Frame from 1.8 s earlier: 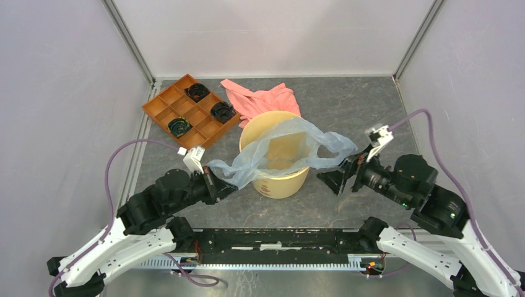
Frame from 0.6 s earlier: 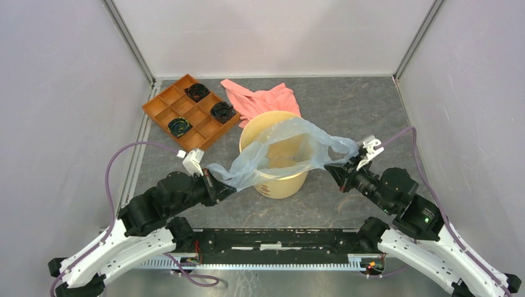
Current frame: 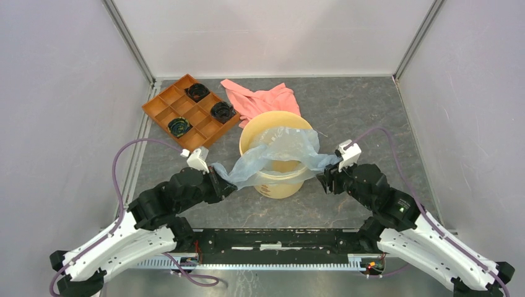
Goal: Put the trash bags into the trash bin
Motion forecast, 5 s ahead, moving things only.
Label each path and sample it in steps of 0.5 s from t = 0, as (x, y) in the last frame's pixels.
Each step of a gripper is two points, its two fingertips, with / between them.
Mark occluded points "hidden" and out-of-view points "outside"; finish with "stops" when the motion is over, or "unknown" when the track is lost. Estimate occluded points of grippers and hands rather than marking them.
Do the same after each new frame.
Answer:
robot's left gripper: (235, 187)/(236, 187) (205, 184)/(221, 185) (222, 157)/(243, 165) (239, 155)/(250, 159) (239, 140)/(239, 140) (235, 127)/(235, 127) (234, 128)/(234, 128) (236, 129)/(236, 129) (236, 127)/(236, 127) stops
robot's right gripper: (317, 175)/(329, 168) (343, 175)/(365, 155) (311, 154)/(330, 132) (318, 128)/(320, 127) (313, 121)/(313, 121) (305, 126)/(310, 121) (299, 129)/(314, 115) (289, 127)/(299, 114) (283, 133)/(293, 120) (303, 132)/(316, 117) (307, 129)/(315, 120)

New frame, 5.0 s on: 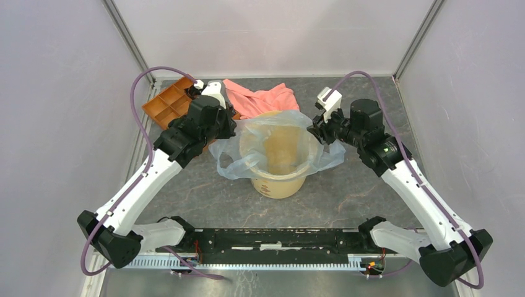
robot's left gripper: (235, 124)/(235, 124) (236, 118)/(236, 118) (236, 114)/(236, 114) (237, 112)/(237, 112) (241, 115)/(241, 115) (244, 125)/(244, 125) (249, 112)/(249, 112) (250, 111)/(250, 111) (250, 113)/(250, 113) (250, 116)/(250, 116) (248, 122)/(248, 122)
robot's right gripper: (308, 128)/(314, 121) (307, 116)/(308, 115) (310, 118)/(319, 111) (311, 116)/(315, 113) (313, 116)/(313, 116) (313, 125)/(313, 125) (321, 116)/(321, 116) (338, 119)/(353, 114) (320, 132)/(329, 126) (318, 122)/(318, 122) (320, 129)/(320, 129)

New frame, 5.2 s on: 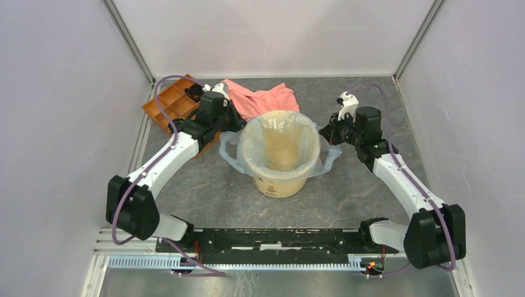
translucent blue trash bag: (280, 146) (279, 146) (278, 146) (276, 147) (276, 147) (247, 152) (213, 160) (198, 163) (195, 165) (181, 167) (168, 168)
yellow trash bin: (281, 154) (281, 154) (280, 154) (277, 154) (277, 154) (248, 158) (213, 161) (198, 162) (195, 163) (181, 166) (169, 168)
robot's left gripper: (245, 123)/(245, 123) (212, 130)/(233, 125) (234, 159)/(236, 159) (243, 173)/(245, 172) (217, 170)/(235, 162) (173, 133)/(191, 126) (175, 137)/(195, 132) (176, 137)/(196, 132) (174, 136)/(195, 132) (169, 134)/(191, 130) (165, 133)/(187, 129)
robot's right gripper: (321, 131)/(321, 131) (325, 137)/(342, 131) (323, 153)/(326, 152) (310, 158)/(316, 156) (313, 154)/(326, 148) (284, 161)/(297, 152) (244, 178)/(257, 164) (221, 196)/(234, 177) (241, 170)/(257, 152) (227, 167)/(245, 151) (204, 179)/(220, 163)

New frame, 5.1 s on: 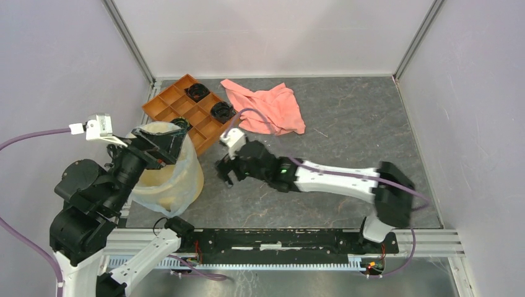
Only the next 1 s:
robot's left gripper: (164, 131)/(185, 127) (171, 113)/(194, 108) (171, 101)/(196, 96)
robot's right gripper: (219, 172)/(236, 155) (310, 124)/(340, 111) (349, 121)/(382, 113)

